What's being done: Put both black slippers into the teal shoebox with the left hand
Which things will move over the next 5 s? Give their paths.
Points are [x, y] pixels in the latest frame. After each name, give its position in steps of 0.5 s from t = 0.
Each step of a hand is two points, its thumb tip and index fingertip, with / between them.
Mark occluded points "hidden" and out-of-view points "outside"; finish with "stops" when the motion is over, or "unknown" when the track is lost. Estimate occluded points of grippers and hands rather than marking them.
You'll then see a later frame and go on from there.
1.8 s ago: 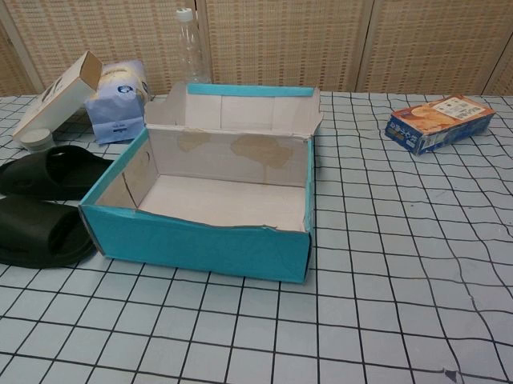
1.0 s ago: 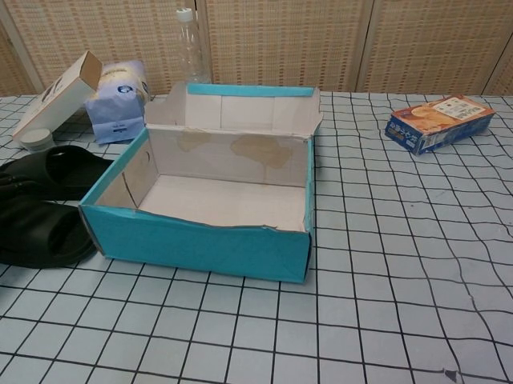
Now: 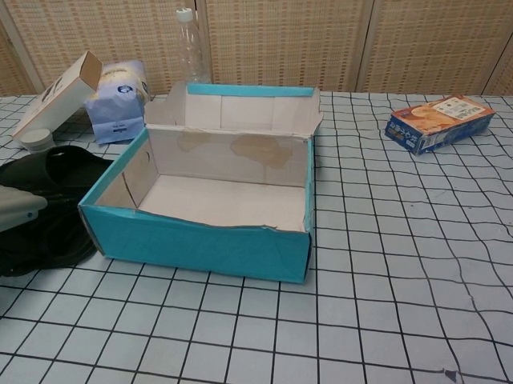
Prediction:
black slipper: [18, 234] [10, 236] hidden [0, 146] [63, 139] [181, 138] [227, 149] [221, 167] stops
left robot hand: [61, 234]/[79, 213] [48, 236]/[63, 221] outside [24, 128]/[38, 108] [106, 126]/[121, 104] [231, 150]/[250, 130] [265, 165]/[284, 148] [257, 181]/[275, 165] [257, 172]/[307, 156] [249, 149]/[312, 114] [228, 161]/[282, 113]

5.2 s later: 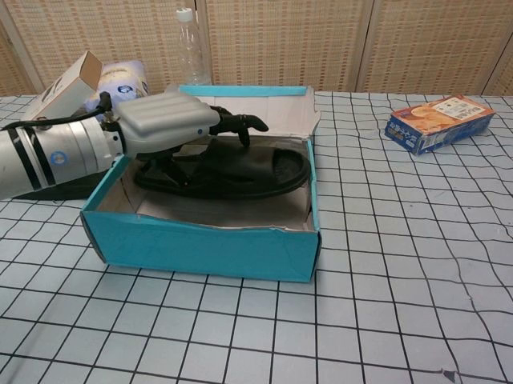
black slipper: [223, 170] [209, 200] stops
black slipper: [56, 174] [56, 174] [56, 174] [56, 174] [56, 174] [55, 175] [49, 175] [33, 173] [18, 147] [15, 115] [38, 78]
teal shoebox: [208, 188] [195, 191] stops
left robot hand: [218, 177]/[268, 129] [218, 186]/[267, 148] [213, 166]/[262, 118] [143, 89]/[183, 25] [44, 152]/[78, 109] [71, 177]/[101, 146] [74, 180]/[94, 162] [65, 177]/[78, 163] [53, 145]/[60, 135] [47, 113]/[53, 108] [69, 68]/[77, 72]

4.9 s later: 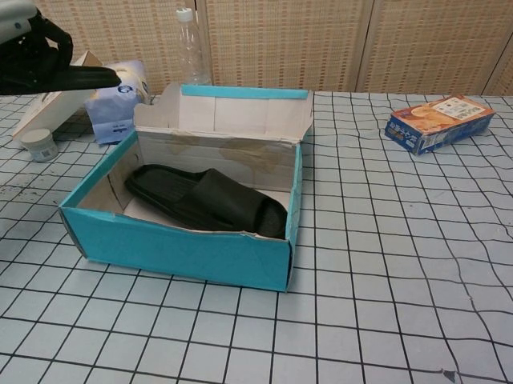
black slipper: [208, 202] [208, 202] [208, 202] [206, 202] [206, 202] [205, 202] [199, 201] stops
black slipper: [24, 70] [92, 110] [143, 142] [137, 166] [156, 179] [165, 186] [159, 200] [153, 211] stops
teal shoebox: [195, 191] [195, 191] [195, 191] [193, 191] [193, 191] [193, 191] [186, 190] stops
left robot hand: [54, 62]/[62, 64] [127, 93]/[136, 106] [171, 117]/[180, 138] [177, 145]/[183, 164] [195, 134]/[190, 166] [213, 149]/[206, 178] [215, 162]/[210, 187] [213, 177]/[209, 202] [218, 178]/[210, 207] [217, 149]/[247, 109] [131, 178]/[140, 178]

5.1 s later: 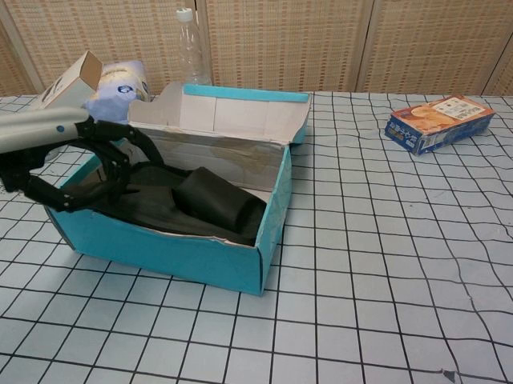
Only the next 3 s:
black slipper: [154, 214] [151, 214] [149, 217] [136, 230] [130, 241] [144, 224] [144, 226]
teal shoebox: [184, 190] [183, 190] [182, 190] [176, 191] [168, 195] [178, 196] [178, 196]
left robot hand: [110, 186]/[111, 202] [99, 208]/[101, 218] [103, 198]/[103, 206] [102, 213]/[96, 219] [120, 196]/[110, 191] [119, 130]/[172, 89] outside

